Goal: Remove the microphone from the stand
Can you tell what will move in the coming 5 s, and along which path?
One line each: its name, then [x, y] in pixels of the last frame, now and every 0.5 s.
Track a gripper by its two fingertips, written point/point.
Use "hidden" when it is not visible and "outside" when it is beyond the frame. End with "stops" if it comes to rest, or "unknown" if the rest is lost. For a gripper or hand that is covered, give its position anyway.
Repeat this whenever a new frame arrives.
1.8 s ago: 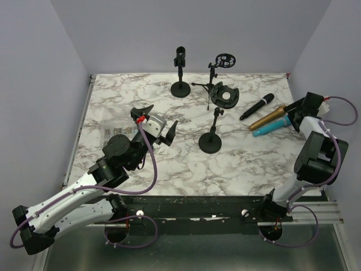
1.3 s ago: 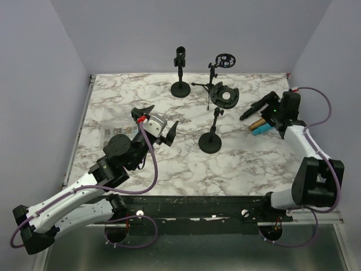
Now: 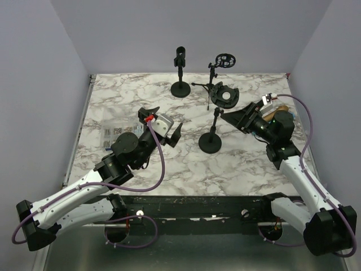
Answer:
robot's left gripper: [160, 107]/[181, 122] [161, 108]/[182, 123] [160, 107]/[181, 123] [161, 108]/[182, 123] [166, 110]/[186, 125] [176, 117]/[196, 128] [187, 118]/[207, 127] [177, 125]/[196, 133] [178, 132]/[196, 140] [181, 134]/[198, 142] [186, 132]/[203, 140]
robot's right gripper: [222, 115]/[228, 119] [219, 109]/[223, 114] [215, 109]/[218, 112] [214, 112]/[217, 115] [213, 115]/[216, 117] [213, 143]/[218, 144] [212, 129]/[222, 133] [211, 116]/[218, 122] [216, 115]/[220, 117] [217, 118]/[220, 119] [217, 145]/[221, 146]

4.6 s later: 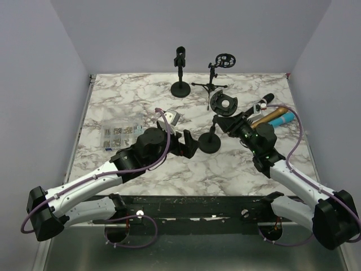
black round-base stand with shock mount: [217, 122] [216, 122] [216, 122] [216, 122] [216, 122] [216, 123] [214, 125] [214, 125] [213, 125] [204, 120] [180, 110]
robot's left gripper: [182, 134]/[200, 141] [186, 133]/[204, 140] [193, 125]/[210, 132] [188, 131]/[204, 138] [186, 134]/[203, 140] [186, 135]/[203, 141] [189, 136]/[205, 142] [200, 129]/[216, 137] [209, 119]/[219, 124] [206, 119]/[208, 120] [179, 108]/[182, 109]
robot's right gripper: [216, 119]/[219, 120] [217, 148]/[222, 150] [213, 131]/[223, 135] [210, 117]/[218, 123] [214, 114]/[220, 119] [214, 120]/[218, 124] [209, 130]/[219, 135] [229, 120]/[243, 123] [242, 130]/[255, 134] stops

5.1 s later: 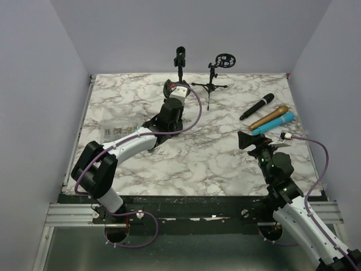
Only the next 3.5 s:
black round-base stand with shock mount: [174, 107] [154, 75] [155, 67] [156, 71] [157, 76] stops
robot's left gripper: [174, 105]/[177, 106] [153, 73]/[156, 73] [153, 63]/[156, 63] [150, 67]/[157, 67] [141, 79]/[159, 76] [143, 104]/[160, 100] [122, 119]/[142, 124] [110, 135]/[131, 140]
robot's right gripper: [240, 131]/[254, 136] [238, 132]/[252, 137] [238, 132]/[251, 137] [236, 133]/[250, 138] [237, 131]/[251, 136] [231, 142]/[246, 147] [237, 137]/[252, 145] [257, 130]/[271, 140]

